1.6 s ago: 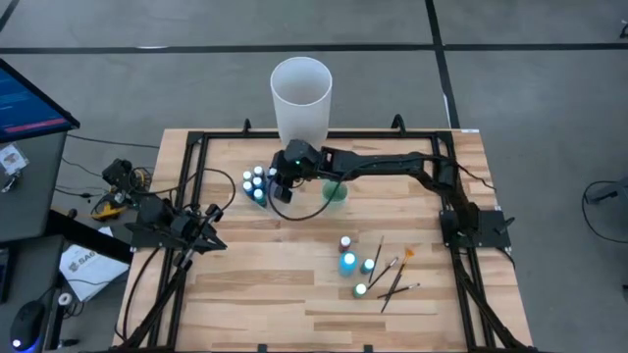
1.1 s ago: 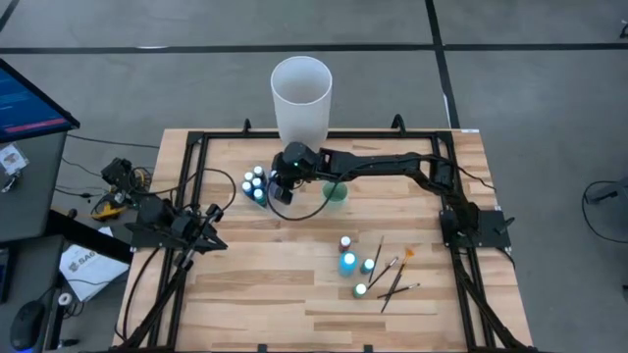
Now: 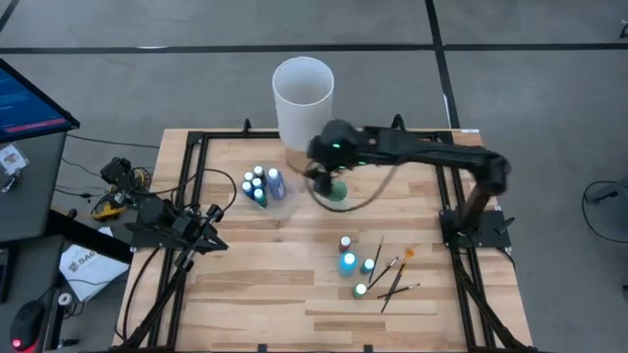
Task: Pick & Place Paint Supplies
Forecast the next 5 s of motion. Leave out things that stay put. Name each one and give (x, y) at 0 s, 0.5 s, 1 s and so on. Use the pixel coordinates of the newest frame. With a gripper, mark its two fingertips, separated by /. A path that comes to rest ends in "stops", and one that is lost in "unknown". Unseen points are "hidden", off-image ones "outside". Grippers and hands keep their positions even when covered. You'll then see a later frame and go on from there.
robot's right gripper: (305, 177)/(309, 161) (363, 217)/(368, 200) (353, 254)/(353, 235) (347, 266)/(345, 247) stops

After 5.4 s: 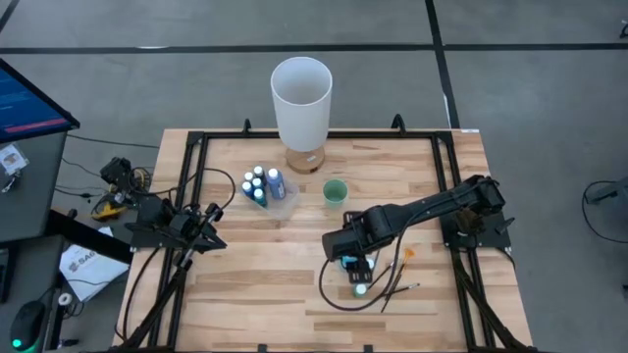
large light blue paint bottle: (347, 264) (347, 263) (346, 262) (344, 260) (325, 243) (292, 209) (292, 194) (292, 182) (292, 184) (291, 185) (287, 185)
robot's right gripper: (350, 263)/(349, 243) (350, 258)/(348, 245) (348, 258)/(346, 246) (348, 256)/(347, 248) (331, 250)/(330, 241) (299, 198)/(299, 189) (296, 184)/(297, 177) (299, 181)/(300, 174) (299, 181)/(300, 173) (297, 184)/(298, 177) (295, 184)/(297, 176)

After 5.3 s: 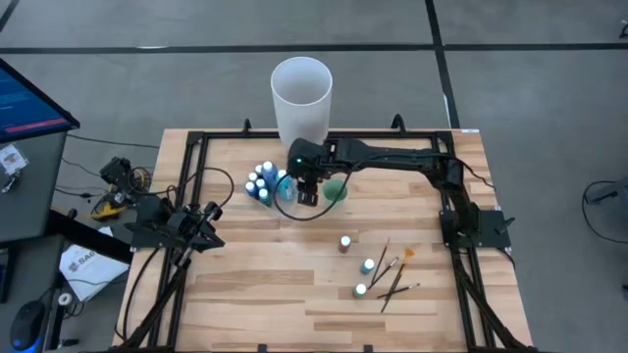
small red paint bottle: (344, 244) (344, 244) (344, 244) hidden hidden hidden hidden hidden (294, 186) stops
robot's right gripper: (298, 187)/(299, 176) (346, 203)/(350, 189) (348, 240)/(350, 224) (344, 250)/(344, 234) (345, 245)/(345, 235) (331, 236)/(331, 229) (298, 193)/(299, 186) (298, 187)/(299, 180) (298, 185)/(300, 178) (298, 188)/(300, 180) (303, 188)/(305, 177)

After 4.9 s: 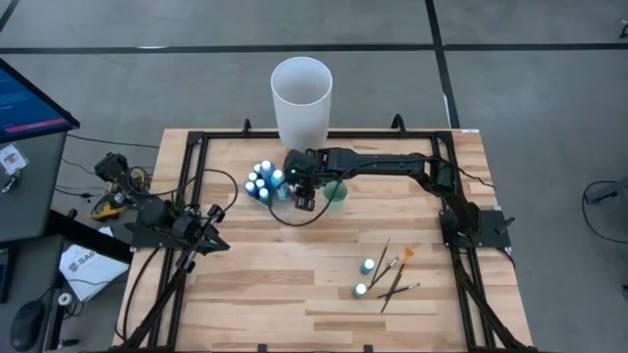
small teal paint bottle: (367, 267) (367, 267) (367, 267) hidden hidden hidden hidden hidden (313, 205) (293, 202) (286, 200)
robot's right gripper: (299, 189)/(301, 179) (335, 208)/(338, 195) (365, 244)/(367, 230) (366, 265)/(367, 250) (368, 267)/(370, 253) (368, 270)/(369, 256) (368, 265)/(368, 258) (350, 239)/(350, 231) (316, 201)/(317, 194) (293, 200)/(294, 192) (289, 199)/(290, 192)

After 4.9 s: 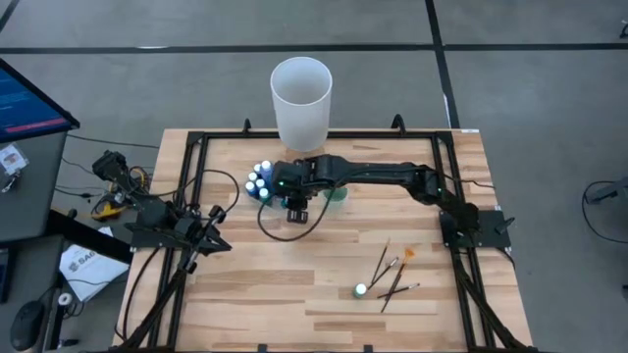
robot's right gripper: (291, 200)/(292, 193) (291, 199)/(292, 191) (291, 198)/(292, 189) (334, 212)/(337, 201) (358, 274)/(358, 260) (370, 285)/(370, 272) (366, 280)/(366, 267) (365, 289)/(366, 271) (361, 297)/(360, 280) (360, 292)/(359, 280) (354, 286)/(353, 277)

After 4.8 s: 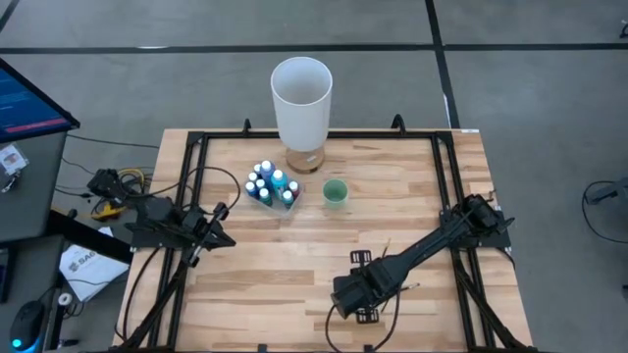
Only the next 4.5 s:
small green paint bottle: hidden hidden hidden (287, 206) (285, 198) (284, 199) (281, 200) stops
robot's right gripper: (357, 291)/(356, 282) (341, 271)/(340, 262) (314, 240)/(313, 231) (293, 203)/(293, 194) (293, 197)/(294, 189) (291, 199)/(292, 191) (291, 200)/(292, 191) (308, 211)/(309, 199) (365, 234)/(368, 222) (405, 234)/(415, 230)

